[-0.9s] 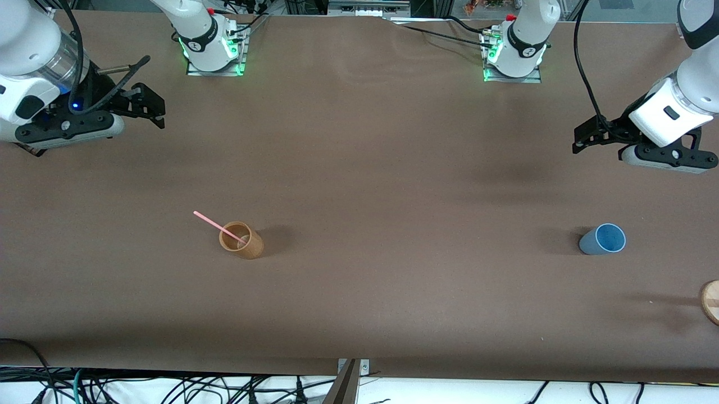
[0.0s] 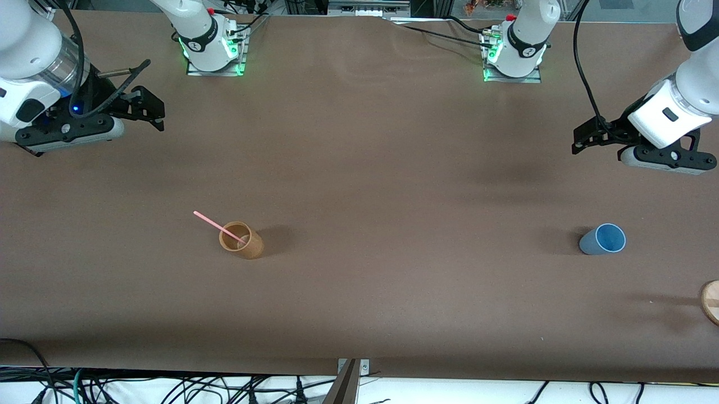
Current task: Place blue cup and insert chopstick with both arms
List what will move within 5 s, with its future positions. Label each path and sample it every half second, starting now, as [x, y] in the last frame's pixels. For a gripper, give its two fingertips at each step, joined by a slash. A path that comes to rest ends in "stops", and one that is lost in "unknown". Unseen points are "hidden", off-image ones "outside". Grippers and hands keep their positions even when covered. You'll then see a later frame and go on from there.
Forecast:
blue cup: [603, 239] [603, 239] [603, 239] [603, 239] [603, 239] [594, 235] [584, 231] [529, 216] [432, 197] [379, 190] [381, 192]
robot's left gripper: [574, 150]/[617, 156] [583, 156]/[627, 161] [609, 177]/[654, 185] [627, 212]/[663, 228] [616, 235]/[649, 252] [610, 242]/[628, 253] [605, 243]/[607, 244] [544, 226]/[546, 227] [436, 198]/[438, 199] [387, 191]/[389, 191] [381, 197]/[402, 198]
robot's right gripper: [112, 137]/[160, 128] [113, 138]/[161, 129] [114, 138]/[162, 130] [130, 164]/[174, 155] [195, 221]/[230, 209] [200, 230]/[233, 215] [194, 232]/[218, 217] [202, 228]/[214, 221] [206, 226]/[214, 222] [209, 225]/[211, 223] [201, 219]/[203, 218]

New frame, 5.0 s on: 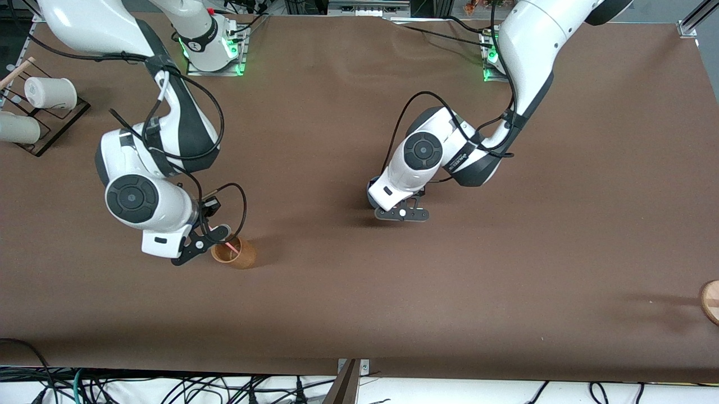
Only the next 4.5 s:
pink chopstick: [219, 236] [227, 222] [287, 195] [340, 179] [368, 176] [368, 179] [366, 184] stops
robot's left gripper: [381, 196]/[400, 197] [433, 203]/[470, 199] [529, 186]/[571, 184] [584, 153]/[627, 154] stops
robot's right gripper: [202, 220]/[204, 219] [197, 196]/[199, 195] [266, 165]/[269, 164] [328, 146]/[330, 145] [356, 141]/[358, 141] [360, 139]/[362, 138] [362, 147]/[372, 145] [331, 161]/[367, 156] [208, 174]/[252, 169] [106, 146]/[153, 140]

